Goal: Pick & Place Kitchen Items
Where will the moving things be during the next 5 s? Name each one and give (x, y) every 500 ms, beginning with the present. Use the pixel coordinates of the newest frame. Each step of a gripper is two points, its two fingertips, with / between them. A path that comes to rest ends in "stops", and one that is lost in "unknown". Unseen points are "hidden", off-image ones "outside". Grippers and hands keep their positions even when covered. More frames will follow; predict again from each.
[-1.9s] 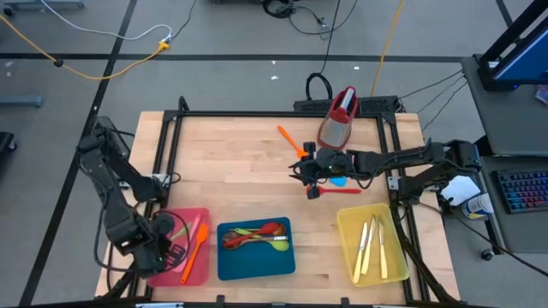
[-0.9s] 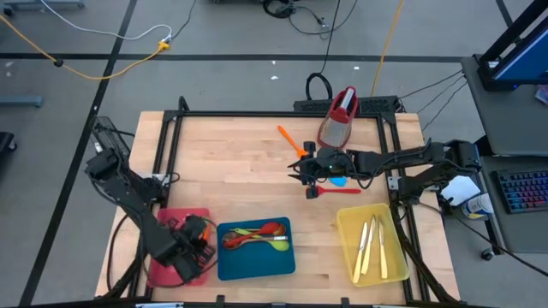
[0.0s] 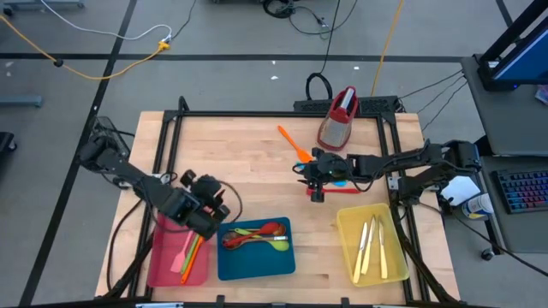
blue spatula: (322, 175) (322, 175) (322, 175) (322, 175) (321, 175) (321, 175) (319, 175) (315, 176) (312, 179) (309, 181) (308, 181)
robot's left gripper: (217, 182)/(224, 190) (254, 172)/(258, 181) (281, 159)/(282, 168) (301, 166)/(300, 175) (298, 160)/(298, 168) (295, 163)/(295, 172) (298, 165)/(298, 172) (297, 167)/(297, 175) (297, 170)/(296, 178) (296, 180)/(295, 187) (297, 178)/(297, 182)
robot's right gripper: (298, 179)/(298, 173) (314, 173)/(315, 167) (320, 178)/(323, 168) (320, 178)/(323, 170) (326, 177)/(327, 174) (322, 177)/(322, 176) (320, 177)/(321, 176) (316, 179)/(316, 178) (313, 185)/(313, 184) (311, 183)/(311, 183) (310, 184)/(311, 179)

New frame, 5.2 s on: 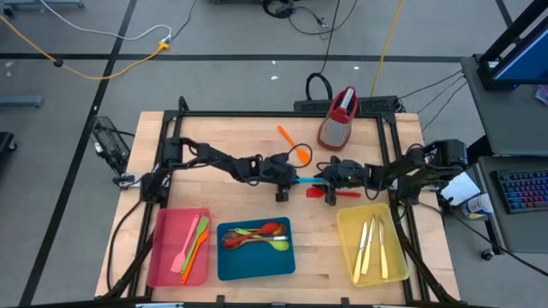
blue spatula: (307, 181) (308, 176) (308, 176) (307, 176) (306, 180) (305, 179) (304, 179) (304, 179) (303, 178) (295, 173) (273, 174)
robot's left gripper: (298, 177)/(298, 181) (300, 173)/(300, 177) (303, 171)/(303, 176) (303, 173)/(303, 177) (303, 176)/(303, 181) (305, 178)/(305, 182) (306, 177)/(307, 182) (306, 179)/(307, 181) (306, 179)/(306, 180) (299, 169)/(299, 170) (273, 173)/(274, 174)

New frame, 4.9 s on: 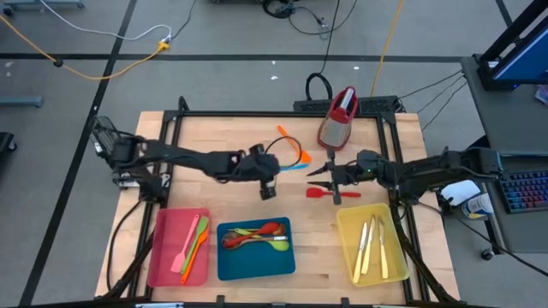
blue spatula: (280, 169) (247, 194) (214, 218) (179, 242) (179, 247) stops
robot's left gripper: (280, 170)/(280, 171) (251, 195)/(252, 196) (215, 223)/(216, 224) (170, 237)/(171, 237) (167, 247)/(169, 247) (168, 244)/(178, 248) (176, 224)/(185, 230) (206, 175)/(214, 181) (237, 167)/(241, 176) (280, 156)/(281, 166) (291, 147)/(291, 155)
robot's right gripper: (307, 180)/(307, 174) (309, 190)/(308, 184) (313, 194)/(312, 188) (314, 194)/(312, 188) (314, 193)/(312, 188) (313, 192)/(312, 186) (312, 190)/(312, 184) (310, 182)/(310, 173) (316, 183)/(317, 174) (329, 183)/(330, 174) (322, 173)/(323, 165)

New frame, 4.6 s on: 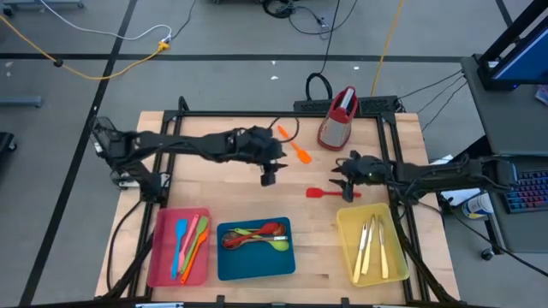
orange spatula: (295, 145) (295, 145) (295, 145) (295, 145) (295, 145) (293, 146) (291, 147) (287, 153) (286, 160) (282, 164) (279, 166)
robot's left gripper: (287, 155)/(287, 165) (293, 143)/(293, 151) (287, 131)/(286, 139) (289, 134)/(289, 143) (272, 131)/(272, 136) (257, 128)/(257, 131) (250, 142)/(250, 145) (274, 150)/(274, 153) (277, 148)/(277, 158) (281, 155)/(280, 165) (282, 167)/(282, 168)
robot's right gripper: (329, 179)/(331, 171) (319, 172)/(321, 164) (315, 174)/(317, 167) (310, 166)/(313, 159) (301, 159)/(306, 153) (302, 158)/(308, 153) (304, 163)/(305, 162) (303, 165)/(303, 164) (297, 165)/(297, 165) (292, 167)/(292, 167) (292, 168)/(292, 167)

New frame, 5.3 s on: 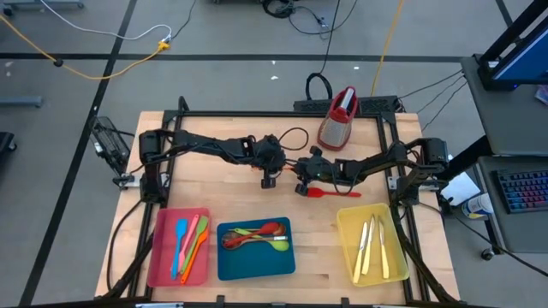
orange spatula: (277, 168) (274, 169) (254, 167) (225, 203) (195, 231) (176, 242) (170, 242) stops
robot's left gripper: (282, 169)/(282, 169) (278, 170)/(278, 171) (257, 166)/(258, 167) (227, 203)/(228, 203) (190, 237)/(191, 237) (185, 240)/(186, 241) (176, 234)/(180, 235) (167, 231)/(174, 233) (210, 191)/(216, 195) (217, 171)/(223, 176) (278, 156)/(281, 163)
robot's right gripper: (292, 168)/(293, 165) (289, 171)/(292, 163) (292, 170)/(295, 162) (298, 170)/(301, 162) (299, 164)/(302, 156) (299, 162)/(303, 154) (299, 162)/(303, 154) (299, 162)/(303, 154) (300, 167)/(303, 158) (320, 179)/(321, 170) (336, 197)/(336, 189)

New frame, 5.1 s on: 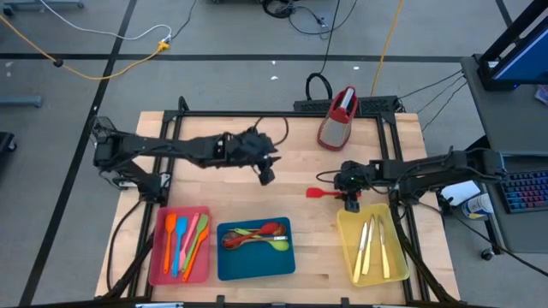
red spatula: (332, 193) (329, 194) (326, 195) (323, 196) (321, 194) (319, 193) (319, 194) (318, 193) stops
yellow tray: (372, 245) (371, 243) (370, 241) (369, 239) (367, 238) (366, 238) (366, 236) (361, 239) (355, 243) stops
cream-handled knife: (360, 252) (359, 250) (358, 247) (357, 245) (356, 245) (354, 244) (354, 242) (349, 241) (343, 239) stops
cream-handled knife: (368, 246) (368, 244) (367, 242) (366, 240) (365, 240) (364, 239) (363, 238) (359, 239) (355, 241) stops
cream-handled knife: (383, 248) (382, 246) (382, 244) (381, 242) (380, 241) (378, 240) (378, 239) (375, 242) (371, 247) stops
robot's left gripper: (279, 152)/(281, 159) (287, 153)/(289, 159) (292, 159)/(294, 165) (299, 161)/(300, 167) (301, 186)/(301, 193) (298, 184)/(298, 192) (300, 188)/(300, 196) (302, 187)/(302, 194) stops
robot's right gripper: (335, 197)/(334, 189) (331, 196)/(331, 188) (327, 193)/(327, 192) (317, 195)/(317, 194) (313, 195)/(313, 195) (310, 193)/(310, 191) (316, 196)/(316, 190) (322, 192)/(322, 190) (320, 194)/(319, 190) (319, 194)/(318, 188) (329, 183)/(329, 177)

